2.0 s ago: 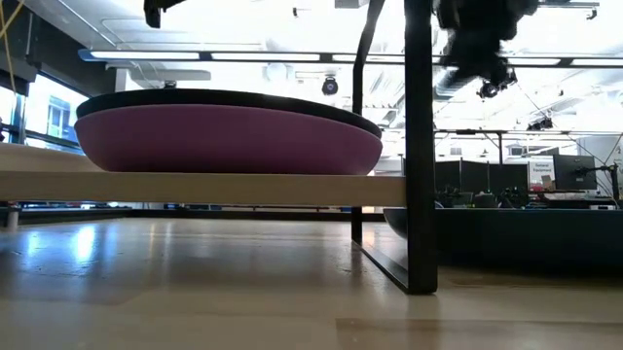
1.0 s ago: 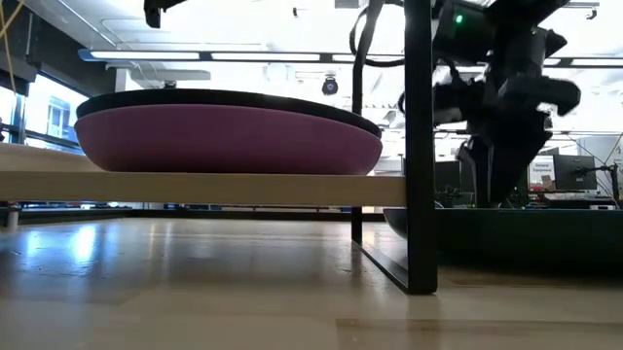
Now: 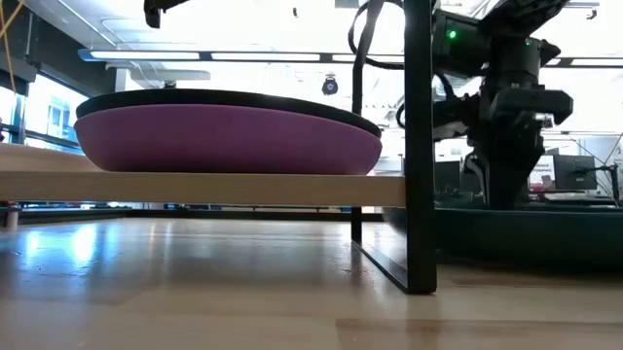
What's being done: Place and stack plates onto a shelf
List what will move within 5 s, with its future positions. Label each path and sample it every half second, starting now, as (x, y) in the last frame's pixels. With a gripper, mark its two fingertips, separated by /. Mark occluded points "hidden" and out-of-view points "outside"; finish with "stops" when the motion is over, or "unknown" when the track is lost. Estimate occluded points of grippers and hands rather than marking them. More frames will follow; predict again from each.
dark green plate: (526, 236) (550, 179) (544, 66) (468, 12) (325, 21) (209, 50) (212, 115) (225, 119) (228, 103) stops
robot's right gripper: (496, 223)/(496, 223) (529, 159)/(529, 160) (561, 104)/(561, 104) (445, 25)/(445, 25) (310, 44)/(310, 44) (242, 71)/(242, 71) (270, 117)/(270, 117) (259, 119)/(260, 121) (277, 76)/(276, 101) (347, 40)/(343, 63) outside/(364, 5)

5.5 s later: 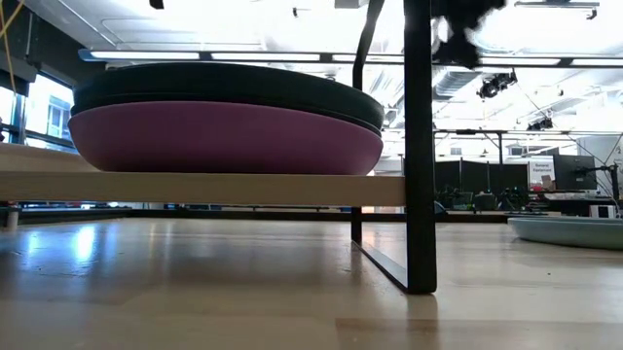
pale grey-green plate: (580, 232) (580, 232) (576, 229) (564, 219) (498, 182) (351, 101) (178, 64) (62, 84) (33, 117) (27, 133) (27, 141)
robot's right gripper: (396, 44)/(407, 65) (544, 183)/(559, 184) (552, 225)/(551, 221) (557, 233)/(557, 232) (506, 148)/(506, 148) (387, 82)/(387, 82) (252, 78)/(252, 78) (155, 121)/(155, 121) (115, 96)/(123, 106) (132, 74)/(150, 104) (193, 132)/(194, 134)

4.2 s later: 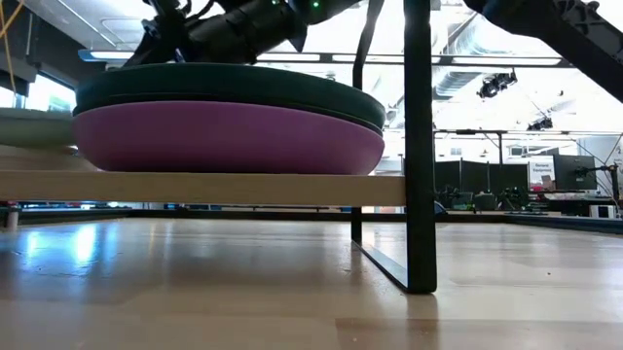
pale grey-green plate: (27, 128) (27, 136) (27, 143) stops
robot's right gripper: (110, 89)/(129, 115) (167, 106)/(181, 123) (243, 128)/(243, 128) (351, 83)/(351, 83) (379, 13)/(379, 13) (393, 1)/(393, 1) outside outside outside outside outside

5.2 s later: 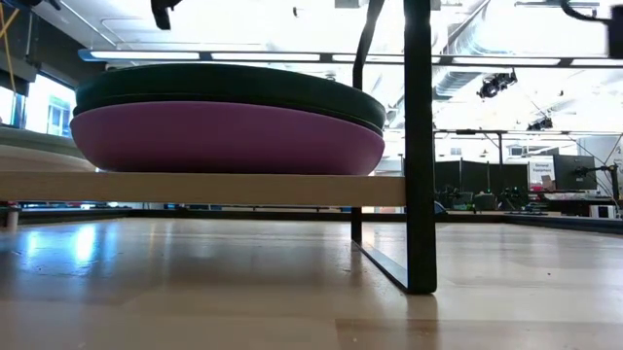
pale pink plate: hidden hidden (276, 6) (232, 32) (204, 56) hidden hidden hidden hidden hidden hidden
robot's right gripper: outside outside (304, 25)/(304, 25) (279, 80)/(279, 80) (295, 112)/(295, 112) (295, 104)/(296, 113) (290, 60)/(288, 90) (342, 4)/(336, 28) (374, 3)/(374, 29) outside/(363, 13) outside

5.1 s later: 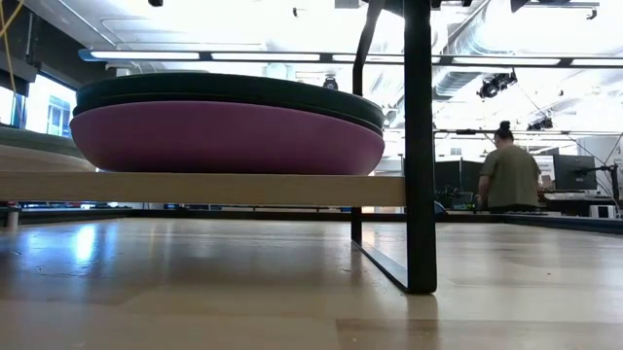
robot's left gripper: outside outside outside (167, 30)/(167, 30) (160, 30)/(160, 30) (159, 66)/(159, 66) (154, 78)/(154, 78) stops
robot's right gripper: outside outside outside outside outside outside outside (443, 18)/(443, 18) (483, 40)/(483, 40) (480, 66)/(480, 66) (484, 107)/(484, 107)

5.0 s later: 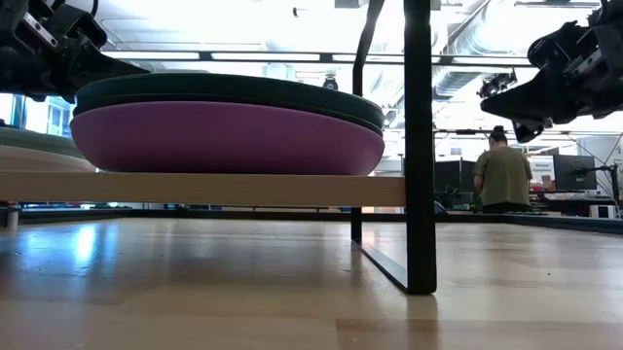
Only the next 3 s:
robot's right gripper: (484, 107)/(484, 107) (484, 103)/(484, 103) (486, 83)/(486, 83) (486, 91)/(486, 91) stops

